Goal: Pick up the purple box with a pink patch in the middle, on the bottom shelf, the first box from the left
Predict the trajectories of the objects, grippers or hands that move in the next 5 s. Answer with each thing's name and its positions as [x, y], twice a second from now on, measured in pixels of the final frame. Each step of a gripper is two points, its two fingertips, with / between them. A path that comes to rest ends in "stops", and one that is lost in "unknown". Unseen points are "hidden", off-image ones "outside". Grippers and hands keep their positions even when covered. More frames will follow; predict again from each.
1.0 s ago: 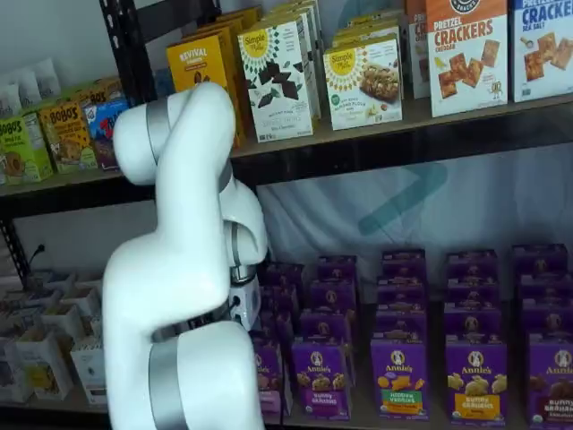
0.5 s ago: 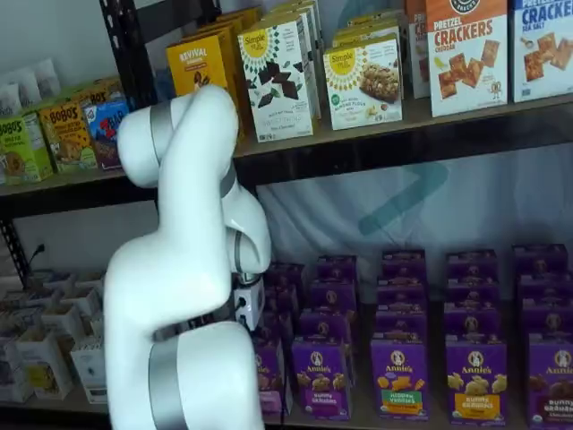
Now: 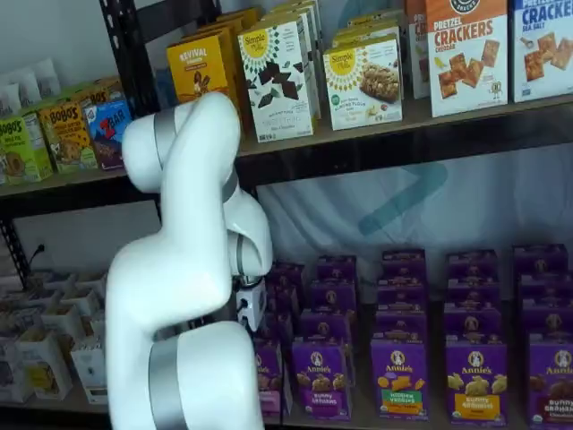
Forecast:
gripper: [251, 353]/[262, 326] [252, 353]/[262, 326] [251, 355]/[261, 329] [250, 358]/[260, 332] [252, 362]/[262, 336] [253, 364]/[263, 338] [254, 364]/[263, 338] [255, 366]/[264, 339] [255, 369]/[264, 341] [255, 371]/[264, 343] [254, 372]/[262, 346]

